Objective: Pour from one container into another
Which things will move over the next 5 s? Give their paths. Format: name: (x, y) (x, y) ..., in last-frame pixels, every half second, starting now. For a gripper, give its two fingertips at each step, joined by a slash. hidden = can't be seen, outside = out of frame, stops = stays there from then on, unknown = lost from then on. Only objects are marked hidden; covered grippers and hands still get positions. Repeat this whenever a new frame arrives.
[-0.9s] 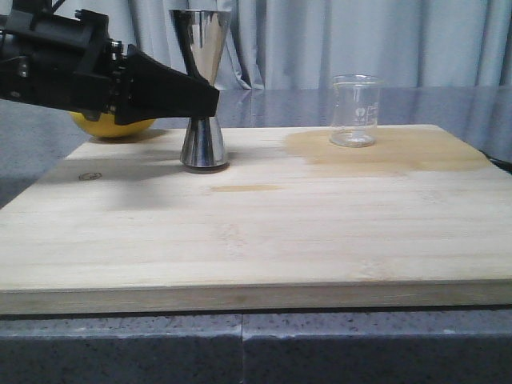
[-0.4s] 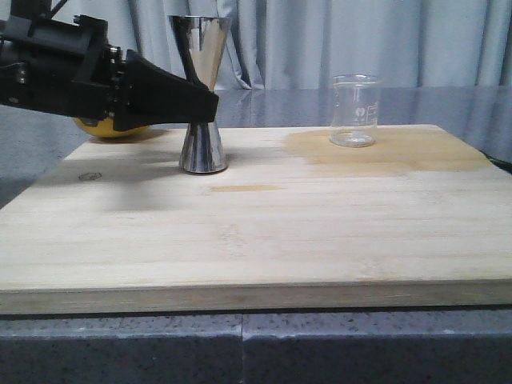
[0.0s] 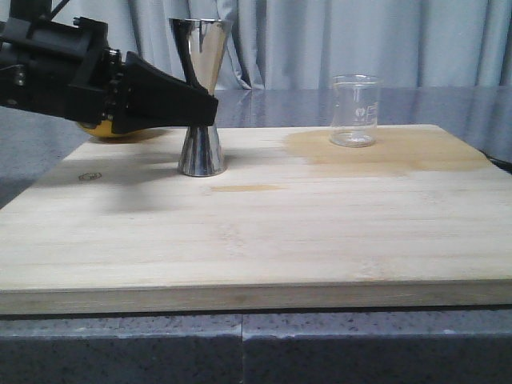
robot's left gripper: (215, 108)/(217, 110) (215, 108)/(217, 111) (215, 109)/(216, 112) (215, 111)/(216, 114) (214, 113)/(216, 120) (213, 113)/(217, 123) (177, 91)/(178, 100) outside outside stops

